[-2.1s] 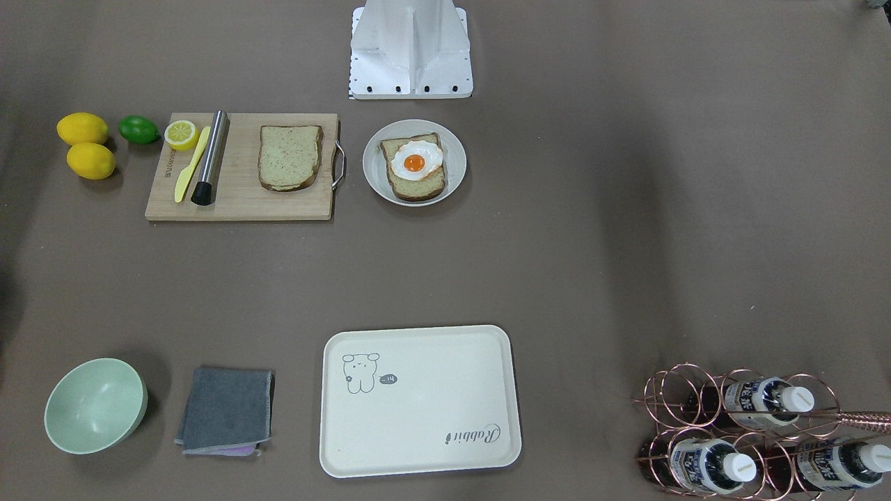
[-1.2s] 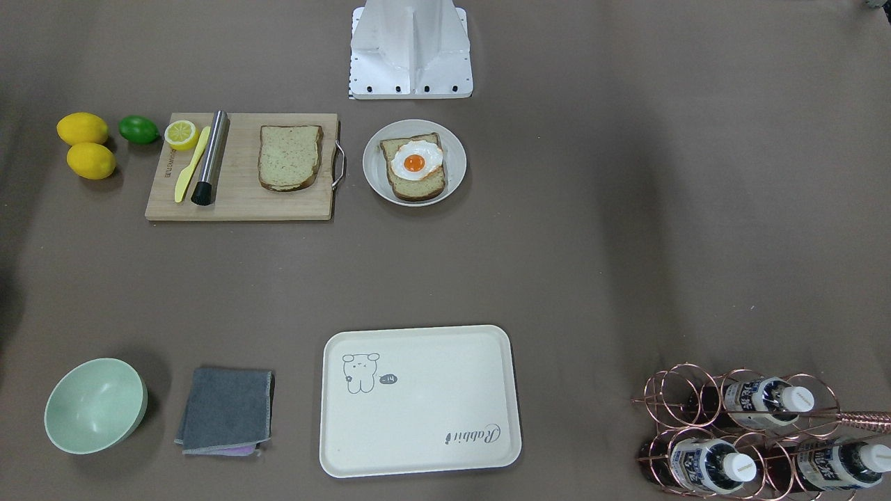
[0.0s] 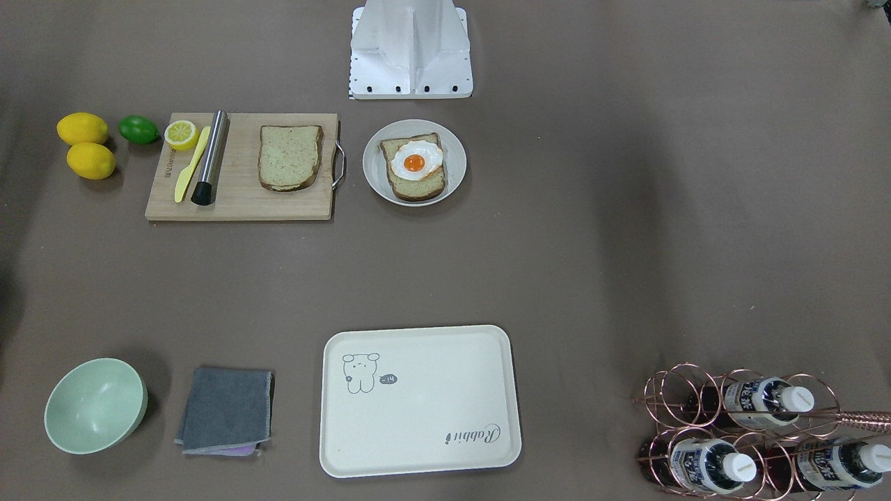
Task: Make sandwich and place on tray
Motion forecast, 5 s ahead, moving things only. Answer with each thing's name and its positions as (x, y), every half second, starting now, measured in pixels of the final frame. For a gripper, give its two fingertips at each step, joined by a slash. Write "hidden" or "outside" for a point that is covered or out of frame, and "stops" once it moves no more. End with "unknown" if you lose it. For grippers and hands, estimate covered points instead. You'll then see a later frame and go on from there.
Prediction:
robot's left gripper: outside outside outside outside outside outside outside outside outside (825, 246)/(776, 236) (630, 237)/(583, 218)

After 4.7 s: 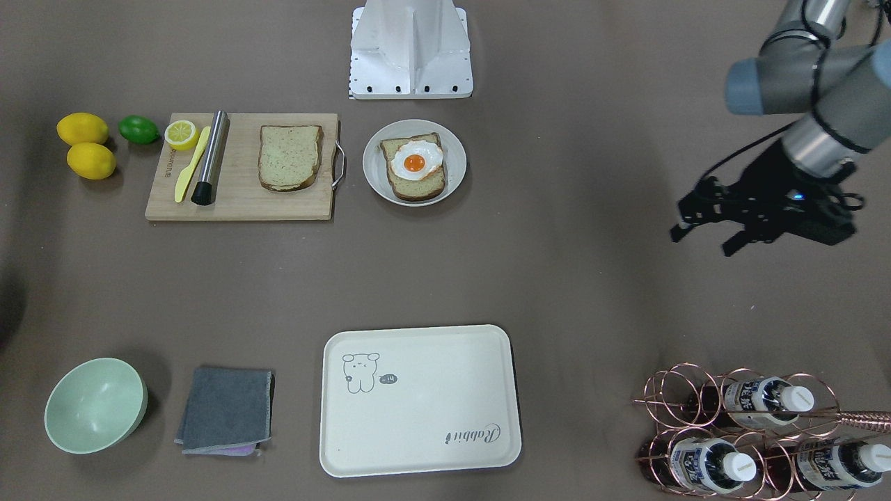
plain bread slice: (290, 156) (290, 156) (290, 156) (290, 156) (290, 156) (290, 156) (290, 156) (290, 156) (290, 156) (297, 151) (306, 144)
robot's left gripper: (727, 251)/(679, 238) (601, 221)/(554, 200) (582, 213)/(536, 195) (581, 217)/(536, 203) (579, 222)/(534, 209) stops
robot's right gripper: outside outside (139, 214)/(92, 229) (253, 197)/(211, 211) (272, 186)/(244, 196) (272, 170)/(247, 180) (271, 158)/(245, 167) (277, 152)/(254, 160) (271, 156)/(257, 160) (269, 158)/(267, 159) (277, 145)/(275, 146)

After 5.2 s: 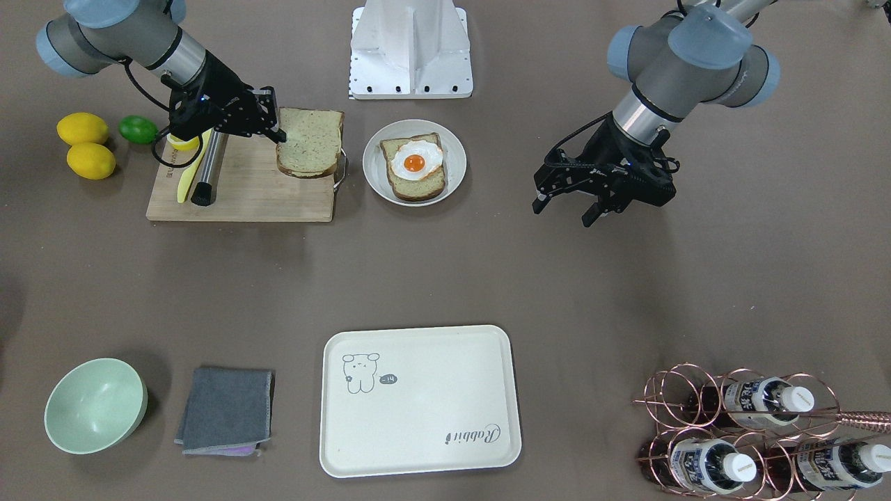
plain bread slice: (309, 142) (353, 146) (396, 150) (414, 154) stops
robot's left gripper: (583, 224)/(537, 211) (587, 227)/(541, 215) (588, 228)/(543, 217) (589, 229)/(543, 217) (589, 229)/(544, 218) (585, 228)/(540, 216) (560, 218)/(516, 207) (508, 193)/(465, 181) (469, 170)/(440, 161) (463, 167)/(448, 163) (475, 170)/(459, 165)
robot's right gripper: (284, 141)/(282, 142) (341, 141)/(339, 142) (385, 147)/(383, 148) (388, 159)/(386, 160) (390, 157)/(388, 158) (392, 159)/(360, 169) (346, 184)/(302, 194) (255, 222)/(210, 228) (210, 245)/(165, 248) (204, 248)/(158, 251) (204, 248)/(158, 250)

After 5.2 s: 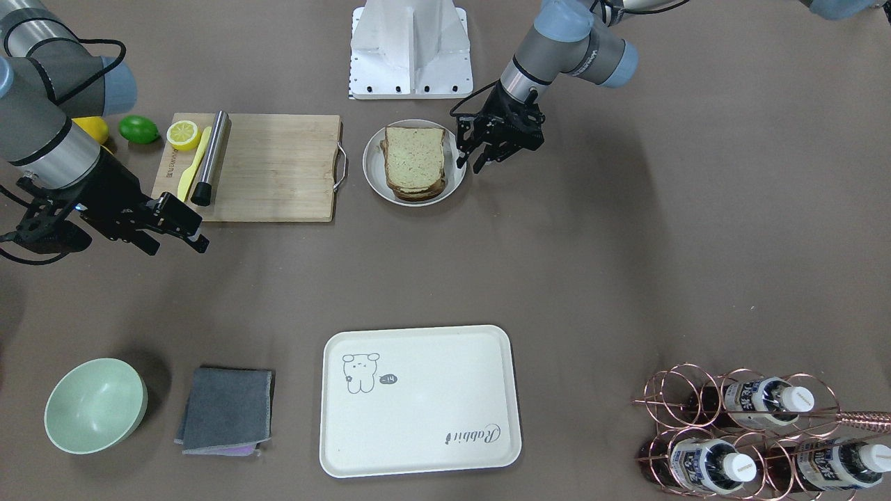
plain bread slice: (414, 159) (412, 157) (410, 155) (411, 163) (419, 202) (426, 241) (420, 295) (412, 351) (414, 371) (415, 392) (418, 408)
round white plate: (414, 163) (412, 160) (410, 158) (411, 166) (419, 204) (428, 241) (422, 295) (415, 351) (416, 372) (418, 393) (420, 409)
bread slice with fried egg: (414, 166) (411, 164) (409, 162) (410, 170) (418, 209) (426, 247) (421, 300) (414, 355) (415, 375) (416, 395) (417, 410)
robot's left gripper: (474, 171)/(459, 166) (471, 171)/(457, 166) (463, 167)/(461, 167) (458, 163)/(457, 162) (476, 181)/(475, 181) (488, 232)/(487, 232) (475, 295)/(474, 295) (480, 345)/(479, 345) (484, 372)/(483, 372) (484, 378)/(483, 378) (479, 383)/(478, 384)

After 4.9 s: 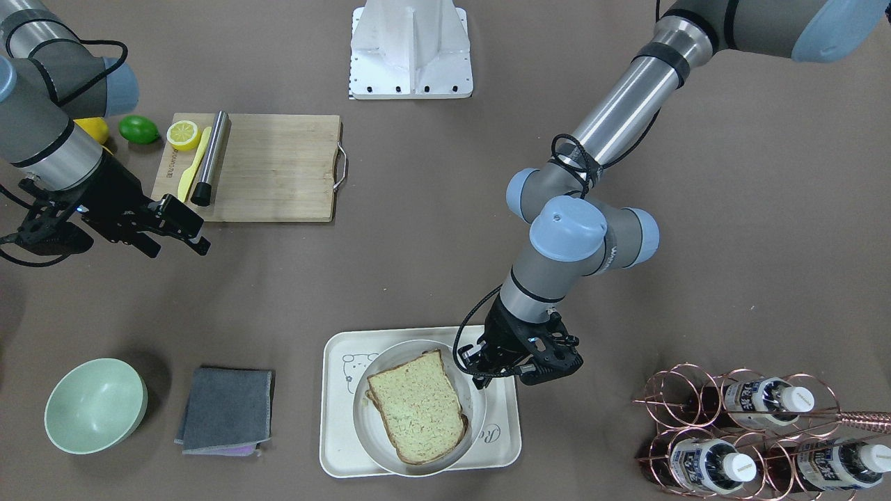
robot's left gripper: (480, 382)/(479, 383) (478, 383)/(477, 383) (473, 378)/(472, 378) (472, 371)/(472, 372) (481, 374)/(480, 374) (484, 375)/(483, 375) (498, 369)/(473, 376) (557, 342)/(513, 352) (694, 282)/(641, 286) (890, 256)/(817, 254) outside
robot's right gripper: (204, 251)/(158, 253) (203, 256)/(157, 258) (199, 258)/(153, 260) (199, 259)/(152, 261) (199, 260)/(152, 262) (200, 260)/(153, 263) (199, 260)/(153, 262) (183, 262)/(137, 263) (115, 273)/(63, 271) outside outside

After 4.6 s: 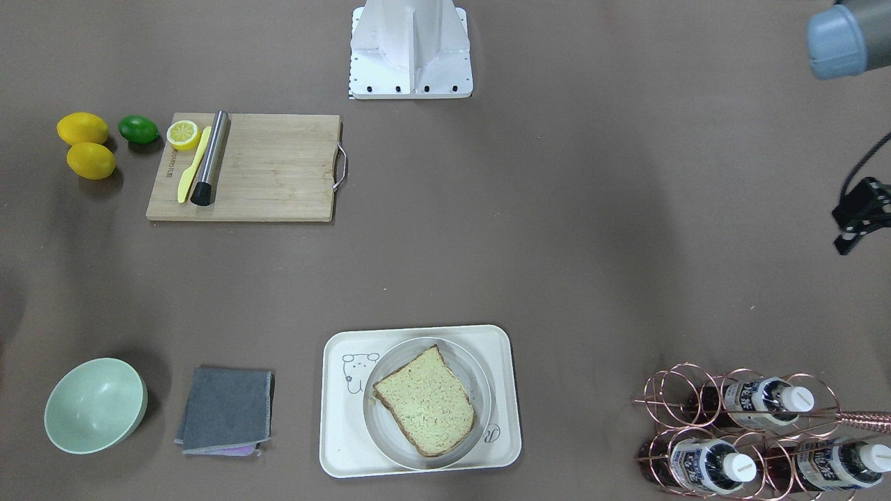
robot's left gripper: outside/(839, 251) outside outside outside outside outside outside outside stops

